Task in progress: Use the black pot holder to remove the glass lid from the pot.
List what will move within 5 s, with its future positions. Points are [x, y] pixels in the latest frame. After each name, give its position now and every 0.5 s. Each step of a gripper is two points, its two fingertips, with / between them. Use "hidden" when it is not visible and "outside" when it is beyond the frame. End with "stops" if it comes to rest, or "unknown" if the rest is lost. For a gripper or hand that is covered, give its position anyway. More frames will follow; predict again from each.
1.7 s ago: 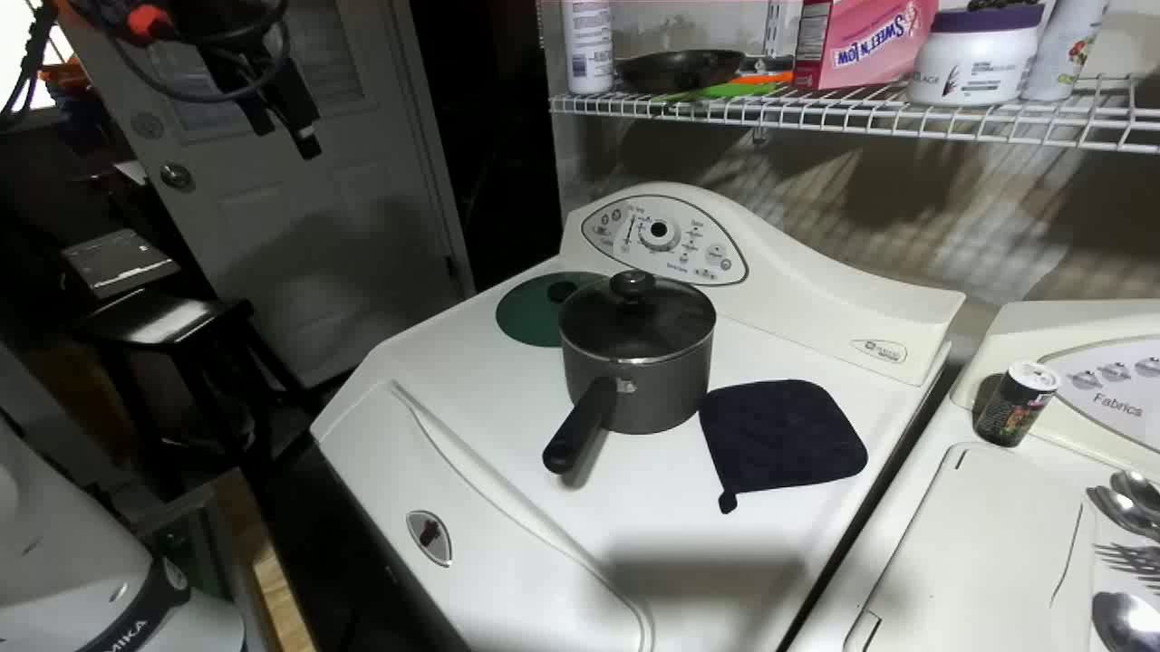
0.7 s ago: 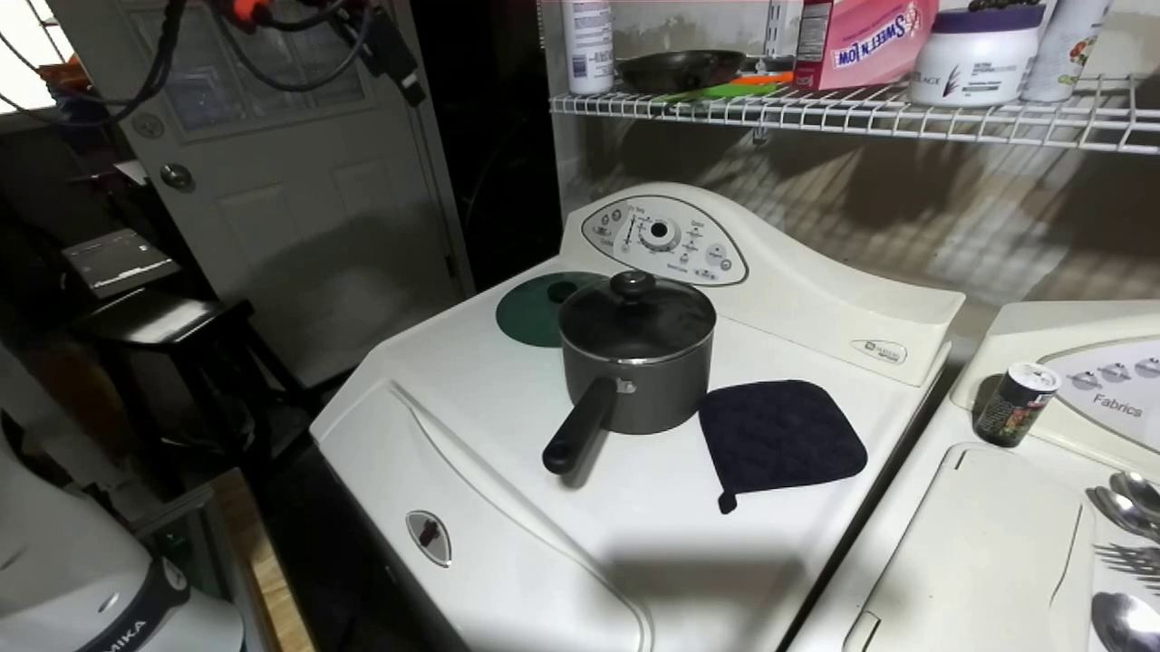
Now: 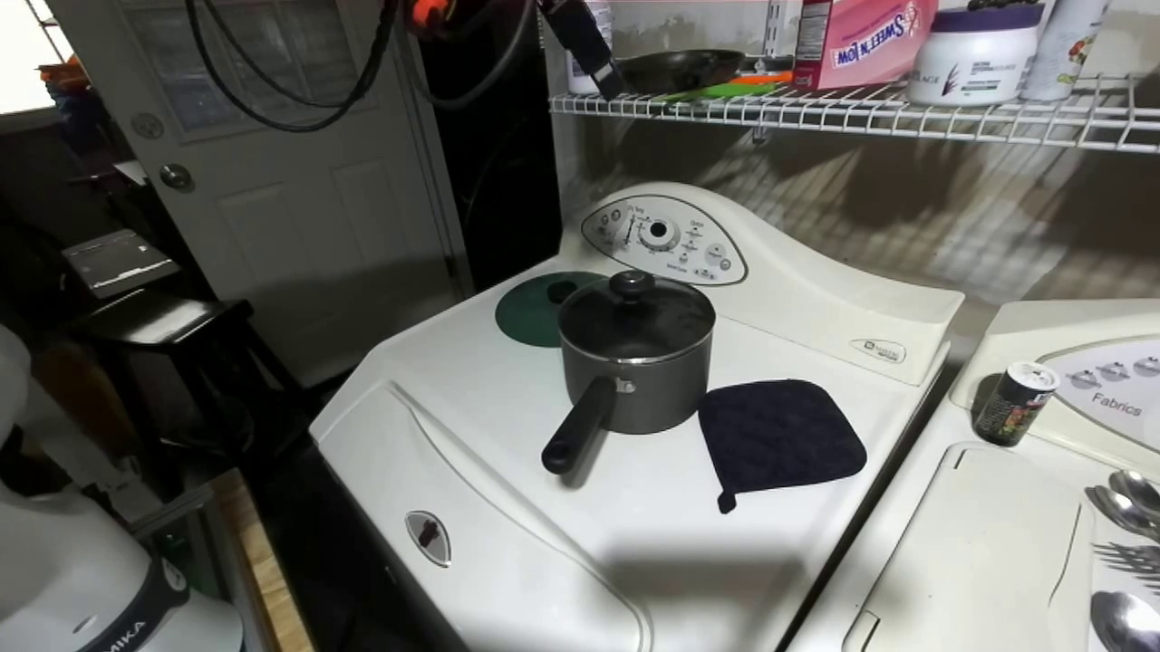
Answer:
gripper: [620, 93]/[598, 57] [692, 147]/[681, 103] [697, 191]/[699, 144] [749, 268]/[768, 221] [755, 321]/[781, 278] [753, 376]/[783, 333] [752, 412]/[782, 368] [751, 419]/[782, 376] [730, 442]/[766, 407] [744, 439]/[780, 405] [764, 445]/[799, 411]

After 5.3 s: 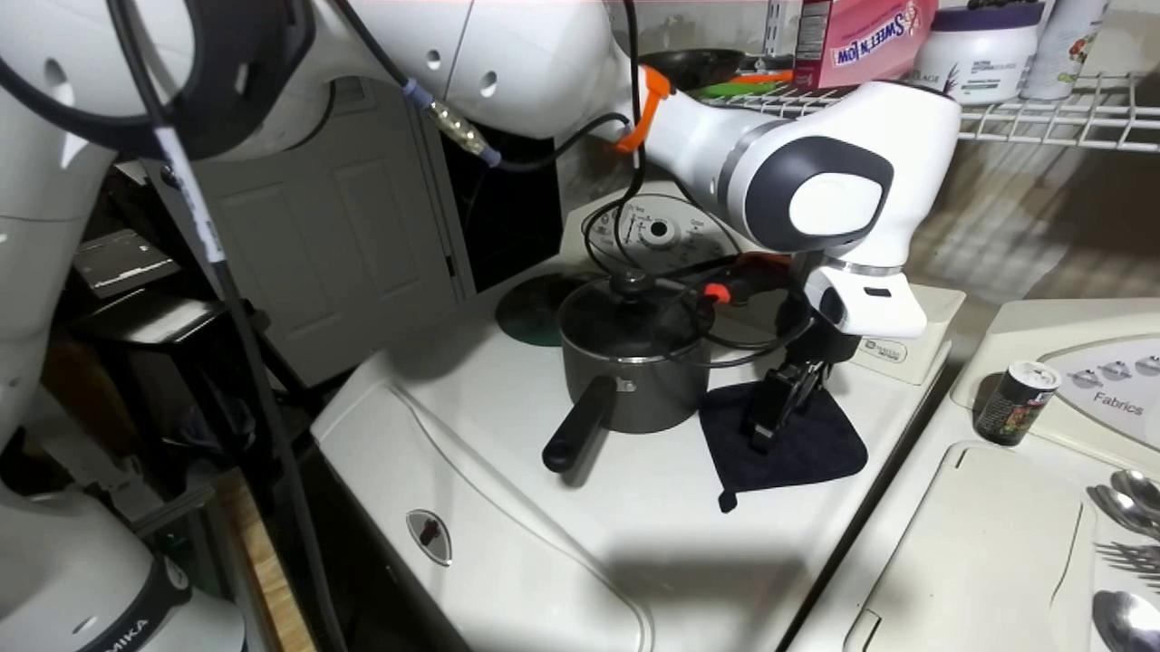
black pot holder: [779, 435] [779, 435] [782, 429] [787, 423] [792, 414] [794, 401] stops
gripper: [762, 450]/[796, 418] [763, 455]/[793, 425] [767, 452]/[782, 437] [776, 442]/[778, 440] [778, 436]/[789, 423] [782, 438]/[797, 404] [780, 438]/[792, 402] [780, 441]/[785, 423] [784, 443]/[785, 440] [785, 445]/[785, 445] [806, 450]/[808, 435]

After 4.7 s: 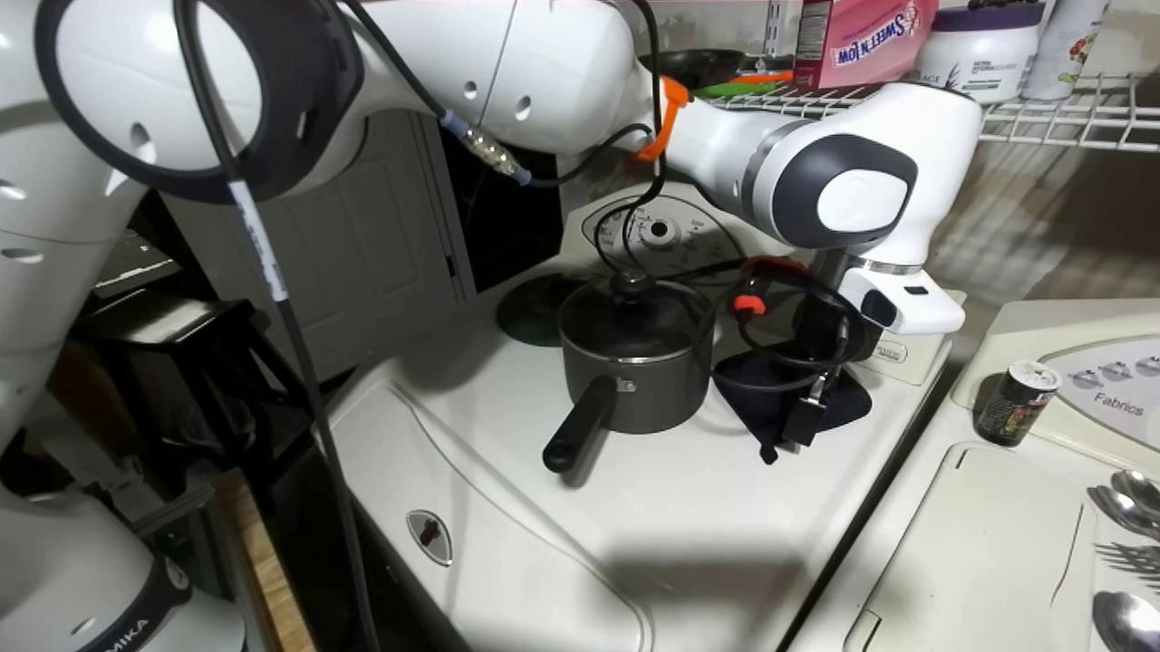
black pot holder: [790, 395] [790, 395] [789, 393] [786, 388] [785, 386] [785, 387] [785, 387] [787, 386] [790, 384] [795, 380] [812, 370]
gripper: [792, 442]/[792, 442] [804, 457]/[805, 434] [794, 479]/[782, 433] [789, 473]/[768, 424] [787, 466]/[765, 416] [761, 455]/[740, 403] [748, 459]/[731, 405] [733, 449]/[726, 417] [732, 434]/[730, 425] [737, 427]/[737, 420] [754, 388]/[754, 381]

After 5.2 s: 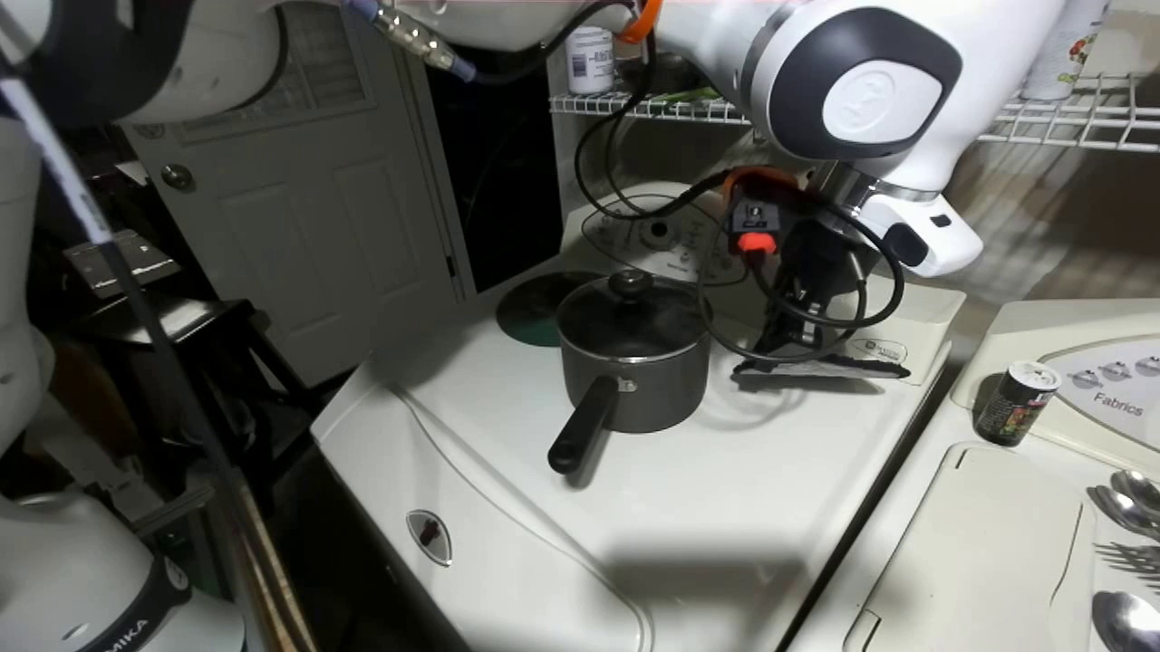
black pot holder: [819, 366] [824, 355] [810, 299] [760, 260] [693, 246] [647, 244] [643, 249] [645, 254] [642, 258] [642, 264] [642, 273]
gripper: [760, 373]/[759, 366] [758, 335]/[757, 328] [737, 270]/[737, 263] [687, 238]/[686, 231] [627, 242]/[624, 234] [578, 246]/[574, 239] [577, 253]/[574, 245] [577, 259]/[574, 250] [576, 269]/[574, 261] [577, 272]/[575, 263] [579, 292]/[579, 283]

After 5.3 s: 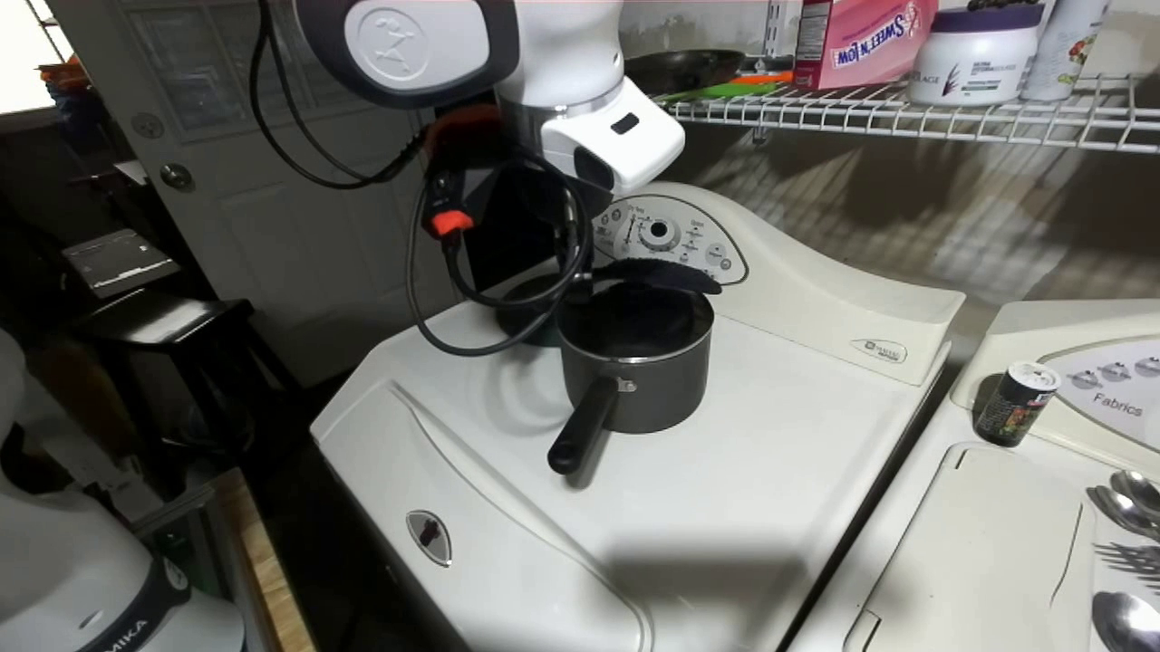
black pot holder: [642, 279] [642, 282] [643, 284] [644, 286] [645, 286] [645, 286] [645, 286] [645, 289] [648, 293] [651, 296] [658, 299]
gripper: [581, 301]/[580, 293] [586, 312]/[586, 293] [587, 321]/[591, 271] [585, 317]/[589, 259] [589, 244]/[591, 196] [627, 231]/[623, 196] [639, 268]/[635, 240] [637, 289]/[633, 265] [638, 295]/[634, 272] [637, 301]/[635, 281] [643, 308]/[643, 301]

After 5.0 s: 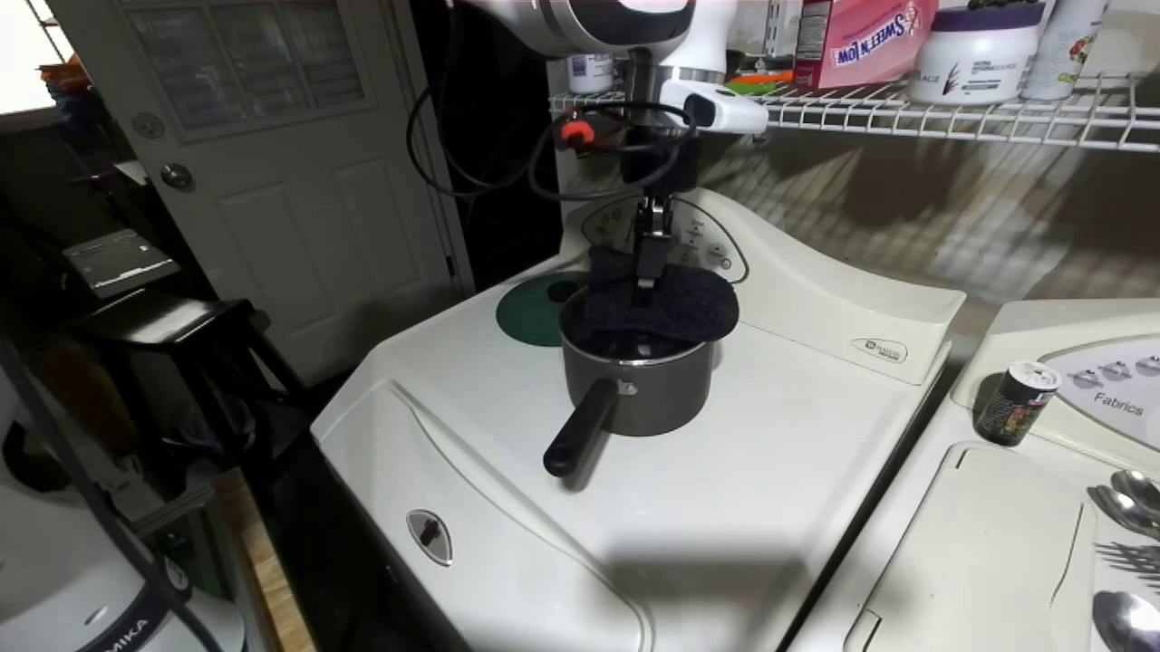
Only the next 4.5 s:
black pot holder: [658, 299] [661, 299] [654, 300] [648, 295] [643, 289] [643, 288] [643, 286] [643, 278] [645, 269] [663, 247]
glass lid with black knob: [638, 317] [640, 312] [640, 312] [640, 312] [640, 312] [640, 312] [640, 310] [640, 305] [640, 296] [657, 277]
gripper: [643, 308]/[643, 301] [645, 307]/[645, 307] [643, 298]/[642, 284] [628, 293]/[625, 266] [626, 300]/[623, 274] [626, 298]/[624, 279] [626, 298]/[624, 278] [625, 288]/[623, 267] [625, 281]/[624, 260] [637, 261]/[642, 238]

